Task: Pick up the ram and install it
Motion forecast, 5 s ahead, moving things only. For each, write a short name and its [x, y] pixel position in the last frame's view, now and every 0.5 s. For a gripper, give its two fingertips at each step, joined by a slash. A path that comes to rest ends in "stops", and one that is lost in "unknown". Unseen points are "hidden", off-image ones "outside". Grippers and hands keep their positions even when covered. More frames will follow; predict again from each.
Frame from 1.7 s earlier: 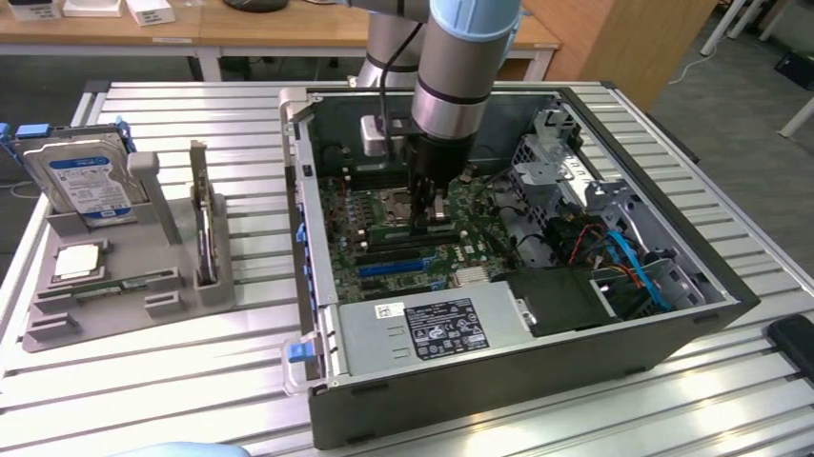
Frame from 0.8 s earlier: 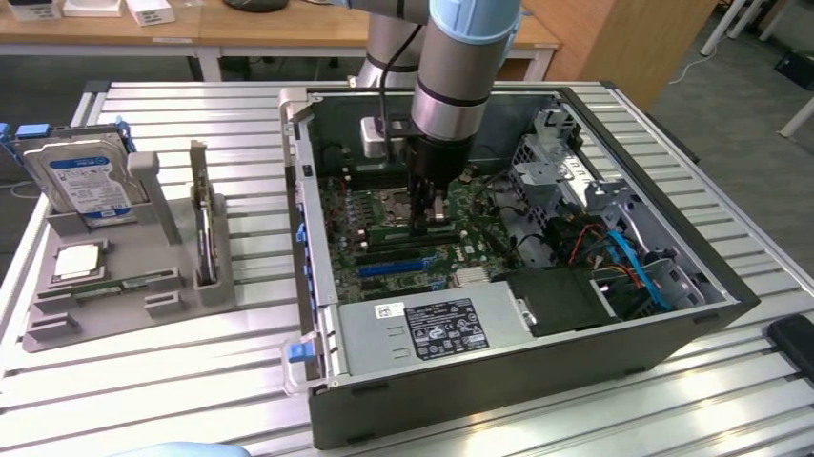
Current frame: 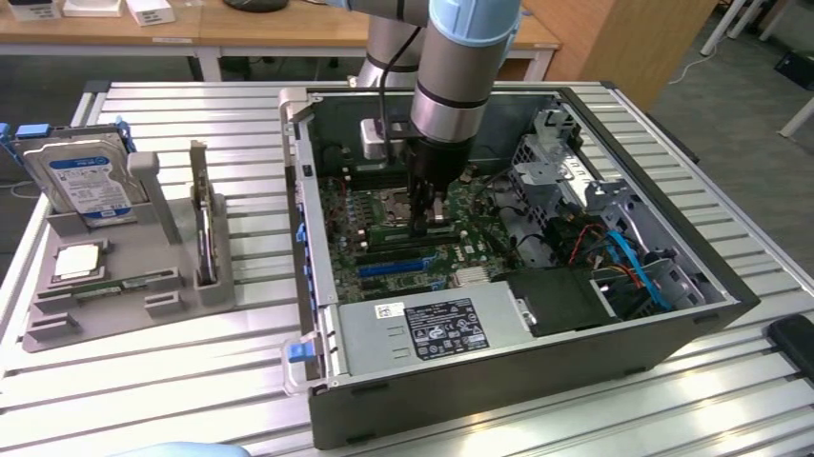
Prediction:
gripper: [415, 233]/[415, 235] [415, 233]/[415, 235] [415, 234]/[415, 236] [415, 234]/[415, 236] [413, 229]/[416, 241] [413, 227]/[417, 243] [414, 226]/[418, 241] [415, 221]/[419, 236] [417, 214]/[421, 229] [419, 206]/[423, 222] [421, 199]/[425, 215]

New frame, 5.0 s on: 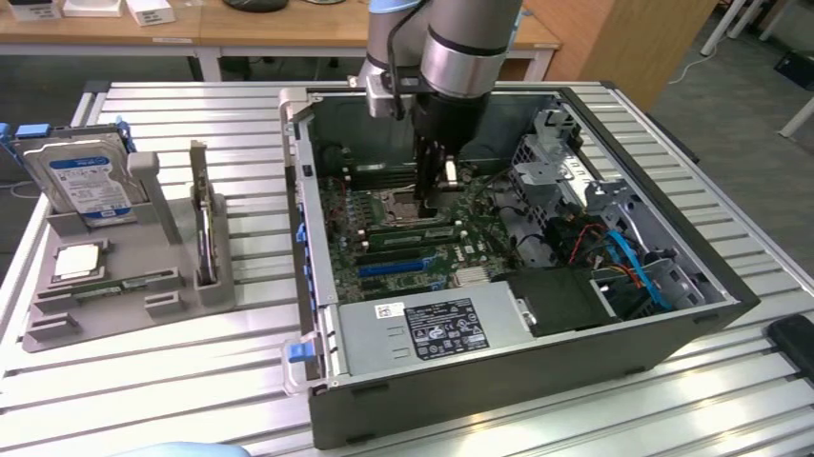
gripper: [421, 199]/[425, 215] [422, 192]/[427, 208] [424, 186]/[429, 201] [424, 186]/[429, 201] [424, 185]/[429, 201] [424, 185]/[429, 201] [426, 191]/[427, 196] [426, 193]/[427, 193] [430, 193]/[430, 193] [443, 192]/[443, 192] [457, 191]/[457, 191]

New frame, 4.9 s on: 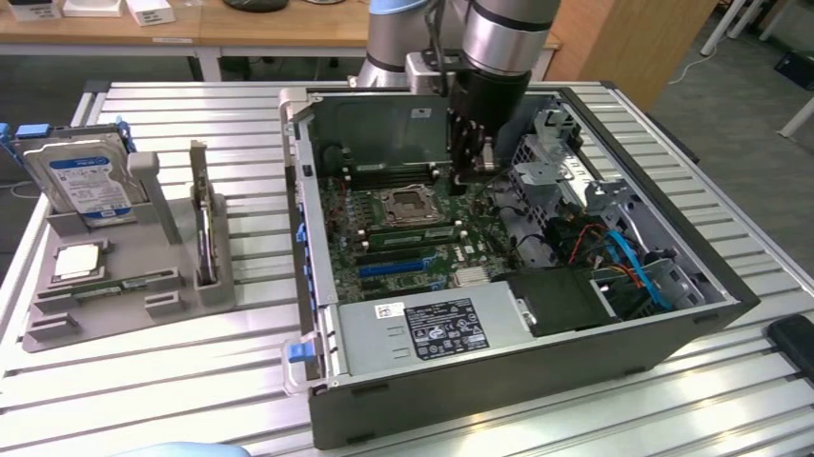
gripper: [454, 191]/[454, 191] [464, 191]/[464, 191] [465, 192]/[465, 192] [464, 195]/[464, 195] [464, 198]/[464, 198] [463, 202]/[463, 202] [462, 206]/[462, 206] [461, 209]/[461, 209] [461, 212]/[461, 212] [460, 215]/[460, 215] [459, 218]/[459, 218]

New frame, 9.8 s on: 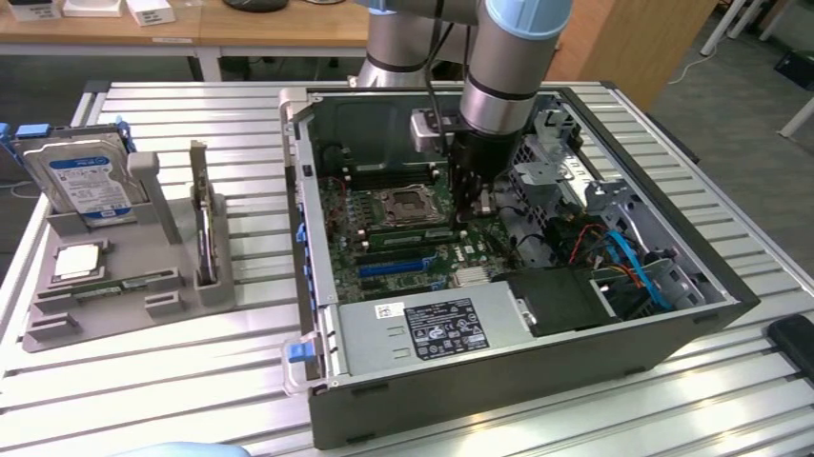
gripper: [456, 227]/[456, 227] [456, 228]/[456, 228] [456, 229]/[456, 229] [456, 228]/[456, 228] [456, 226]/[456, 226] [446, 227]/[446, 227] [435, 228]/[435, 228] [425, 229]/[425, 229] [418, 230]/[418, 230] [411, 230]/[411, 230] [403, 230]/[403, 230]

